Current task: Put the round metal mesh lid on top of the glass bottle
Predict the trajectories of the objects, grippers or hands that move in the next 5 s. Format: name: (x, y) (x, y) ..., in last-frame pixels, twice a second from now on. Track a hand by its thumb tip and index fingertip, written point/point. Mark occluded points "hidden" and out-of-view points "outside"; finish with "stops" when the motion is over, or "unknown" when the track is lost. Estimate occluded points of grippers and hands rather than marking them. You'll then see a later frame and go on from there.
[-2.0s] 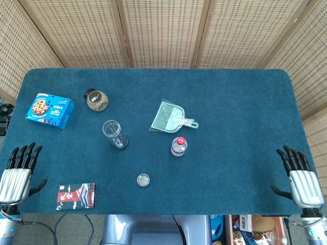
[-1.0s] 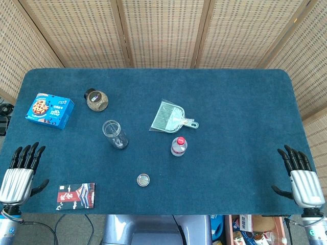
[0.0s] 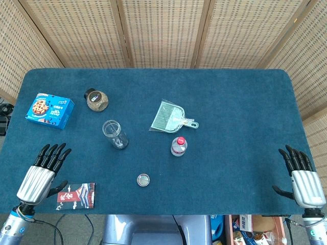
left robot hand: (67, 181)/(71, 150) (81, 182)/(92, 152) (95, 184)/(108, 160) (105, 184)/(117, 167) (115, 183)/(125, 170) (125, 183)/(133, 171) (131, 182)/(138, 171) (137, 183)/(142, 173) (140, 182)/(144, 174) stops
right robot hand: (273, 186)/(279, 149) (273, 186)/(279, 149) (274, 185)/(280, 149) (274, 185)/(281, 149) (275, 185)/(283, 148) (276, 184)/(285, 148) (279, 184)/(288, 148) (281, 184)/(291, 148) (282, 183)/(293, 147) stops

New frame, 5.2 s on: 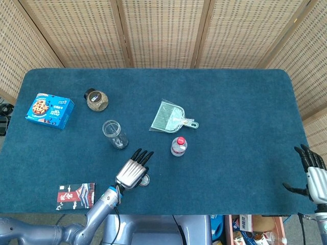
round metal mesh lid: (143, 180) (143, 180) (141, 180) (139, 177) (137, 170) (129, 153) (114, 135) (105, 126) (106, 126) (108, 126) (109, 127)
left robot hand: (141, 181)/(145, 174) (140, 181)/(144, 174) (139, 181)/(143, 174) (138, 178)/(142, 171) (136, 171)/(138, 164) (127, 154)/(129, 147) (112, 136)/(113, 129) (103, 126)/(104, 120) (104, 126)/(106, 120) (107, 127)/(108, 121) (107, 127)/(108, 121)

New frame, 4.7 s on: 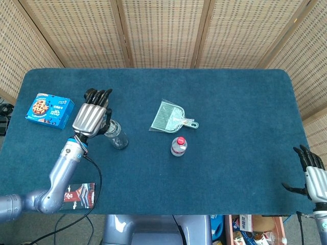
left robot hand: (107, 127)/(108, 121) (107, 127)/(108, 121) (109, 127)/(110, 118) (110, 127)/(111, 116) (101, 130)/(106, 114) (87, 134)/(97, 122) (93, 136)/(103, 125) (98, 137)/(107, 125) (101, 137)/(110, 126) (99, 135)/(108, 123) (90, 140)/(95, 110)

